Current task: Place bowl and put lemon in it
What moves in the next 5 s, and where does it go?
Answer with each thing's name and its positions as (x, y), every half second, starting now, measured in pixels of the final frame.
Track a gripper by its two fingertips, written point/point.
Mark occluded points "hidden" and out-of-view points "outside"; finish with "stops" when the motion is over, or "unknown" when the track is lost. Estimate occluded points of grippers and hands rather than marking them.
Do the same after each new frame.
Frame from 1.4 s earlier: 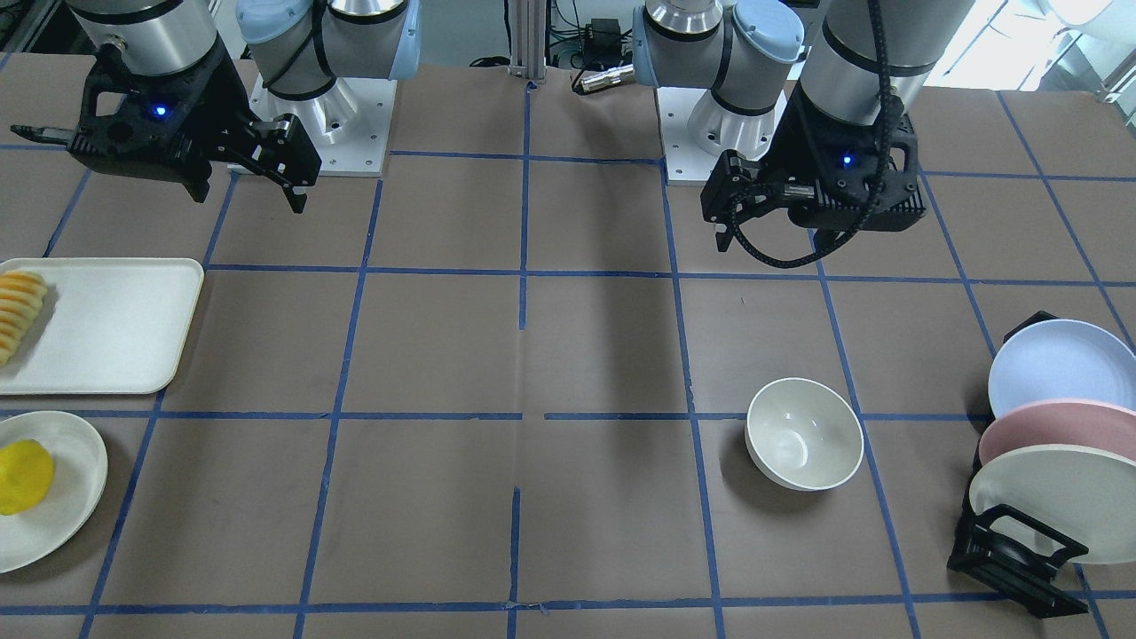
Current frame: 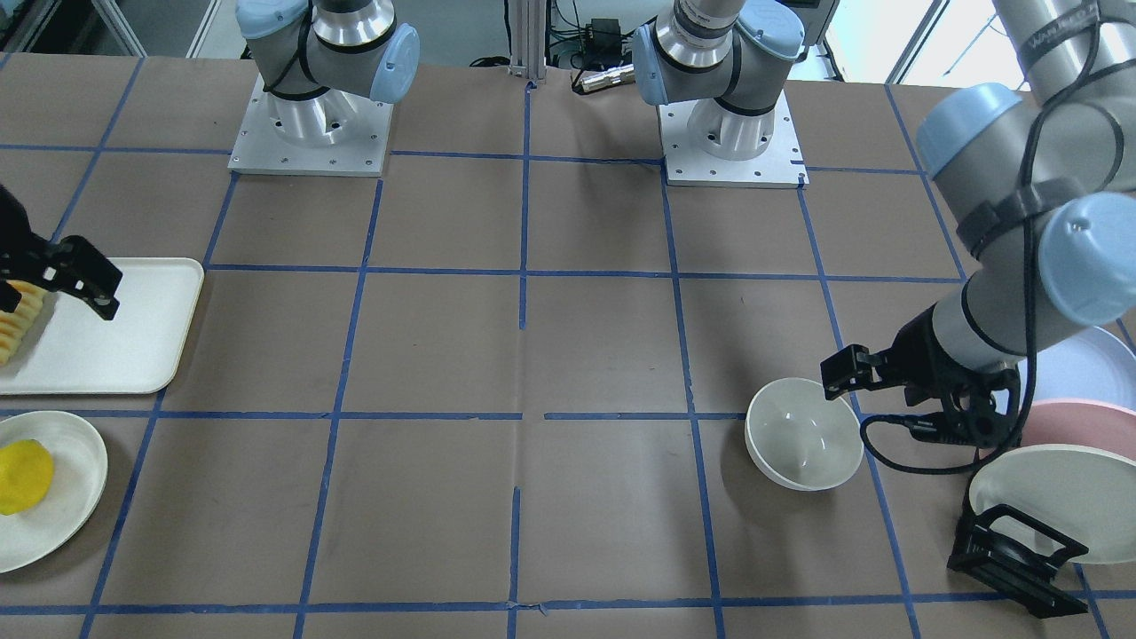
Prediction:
white bowl: (804, 433) (804, 433) (804, 433) (794, 430) (785, 427) (704, 410) (610, 397) (572, 402) (535, 408) stops
yellow lemon: (20, 477) (20, 477) (20, 477) (20, 477) (20, 477) (16, 477) (34, 458) (84, 418) (134, 379) (279, 363) (367, 372)
robot's left gripper: (902, 396)/(828, 391) (885, 442)/(818, 435) (868, 443)/(807, 438) (852, 443)/(814, 444) (830, 440)/(829, 440) (765, 415)/(765, 415) (625, 406)/(625, 406) (586, 411)/(586, 411) (582, 414)/(580, 414) (674, 417)/(612, 411) (775, 335)/(696, 326)
robot's right gripper: (111, 310)/(20, 302) (45, 386)/outside (18, 433)/outside (35, 453)/outside (49, 461)/outside (54, 464)/outside (27, 445)/outside (61, 397)/(3, 402) (164, 364)/(105, 367) (314, 350)/(258, 349) (413, 348)/(361, 347)

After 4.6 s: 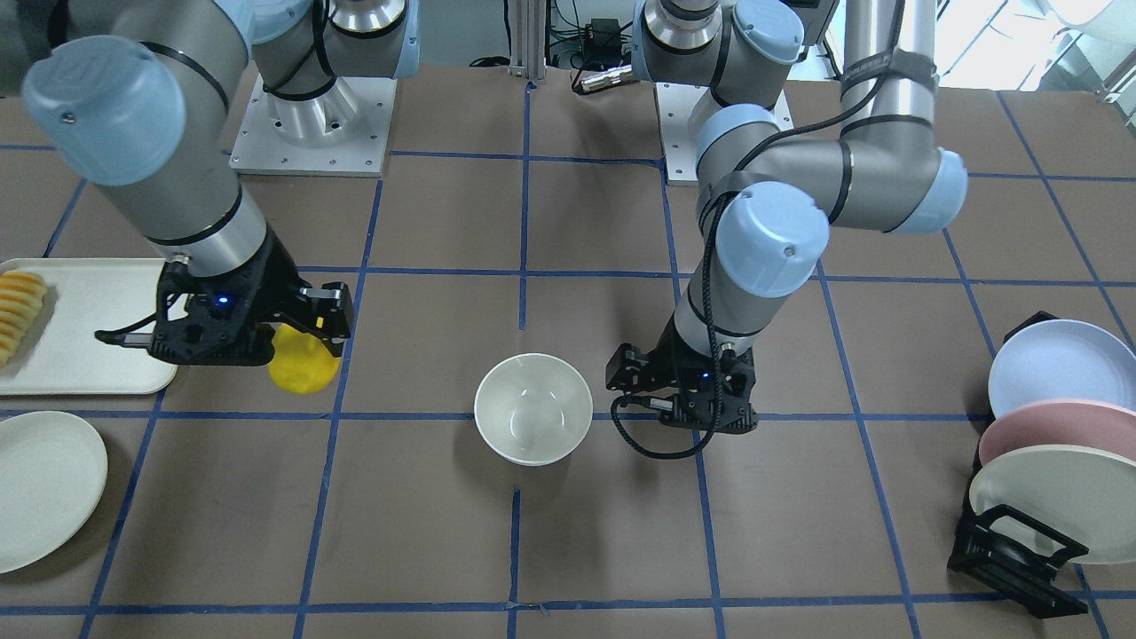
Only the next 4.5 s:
yellow lemon: (304, 360) (379, 375) (455, 389) (530, 404) stops
robot's left gripper: (694, 409)/(626, 401) (786, 318)/(705, 309) (806, 268)/(720, 259) (803, 266)/(718, 258) (807, 265)/(721, 257) (809, 264)/(722, 256) (809, 264)/(723, 256) (806, 263)/(720, 255) stops
robot's right gripper: (335, 347)/(281, 347) (425, 352)/(373, 350) (518, 371)/(470, 371) (554, 392)/(511, 394) (556, 399)/(514, 401) (556, 398)/(504, 400) (542, 383)/(473, 383) (406, 329)/(327, 323) (303, 244)/(216, 236) (298, 216)/(210, 207)

